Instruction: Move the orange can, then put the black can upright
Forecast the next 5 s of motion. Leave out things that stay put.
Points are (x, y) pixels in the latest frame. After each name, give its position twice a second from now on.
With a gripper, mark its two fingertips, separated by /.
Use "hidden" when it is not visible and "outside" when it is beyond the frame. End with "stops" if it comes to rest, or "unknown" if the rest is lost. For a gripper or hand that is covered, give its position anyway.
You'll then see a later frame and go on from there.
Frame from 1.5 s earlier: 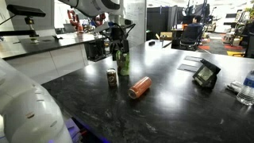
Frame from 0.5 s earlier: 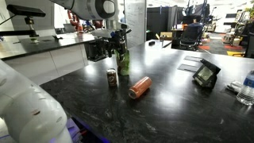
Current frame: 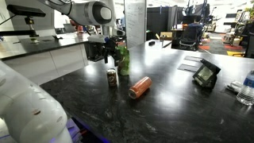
gripper: (116, 66)/(107, 63) (118, 73)/(109, 71) (120, 75)/(113, 74) (117, 75)/(115, 75) (118, 71)/(116, 70) (116, 64)/(108, 62) (112, 69)/(103, 66) (113, 76)/(104, 72) (116, 77)/(107, 74) (120, 76)/(110, 73) (116, 76)/(107, 72)

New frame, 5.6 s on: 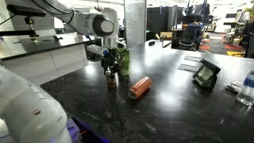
small dark soda can: (111, 79) (112, 79) (116, 74) (131, 72) (152, 78) (161, 92) (164, 96) stops
gripper: (113, 78)/(106, 74) (113, 78)/(107, 75) (116, 72)/(110, 70) (132, 68)/(124, 66) (158, 78)/(145, 74) (167, 94)/(155, 89) (170, 96)/(158, 92) (177, 94)/(158, 87) (169, 70)/(151, 68) (153, 65)/(138, 62) (151, 67)/(136, 65)

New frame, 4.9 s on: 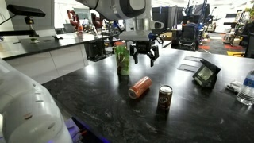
tall orange can: (140, 87) (140, 87) (140, 87) (140, 87) (140, 87) (140, 87) (140, 87) (139, 87) (138, 87) (133, 86) (125, 84)
gripper: (152, 66)/(137, 64) (149, 67)/(133, 68) (151, 65)/(135, 68) (148, 65)/(133, 67) (148, 72)/(133, 71) (149, 80)/(136, 77) (147, 84)/(135, 81) (149, 86)/(137, 83) (147, 88)/(138, 85) (143, 87)/(134, 85) (134, 84)/(124, 84)

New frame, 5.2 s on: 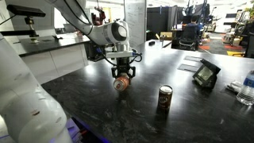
tall orange can: (122, 83) (119, 83) (125, 83) (131, 85) (131, 86) (133, 85) (135, 83) (137, 85) stops
gripper: (130, 84)/(120, 84) (125, 88)/(114, 89) (129, 88)/(117, 90) (133, 93)/(122, 94) (134, 93)/(123, 95) (136, 94)/(125, 95) (141, 90)/(130, 93) (143, 93)/(132, 96) (144, 94)/(132, 97) (145, 93)/(130, 97) (145, 93)/(130, 98)

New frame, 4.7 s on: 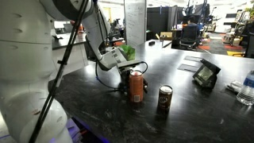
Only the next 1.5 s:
gripper: (146, 93)/(130, 98) (144, 91)/(129, 95) (143, 77)/(129, 81) (140, 62)/(125, 64)

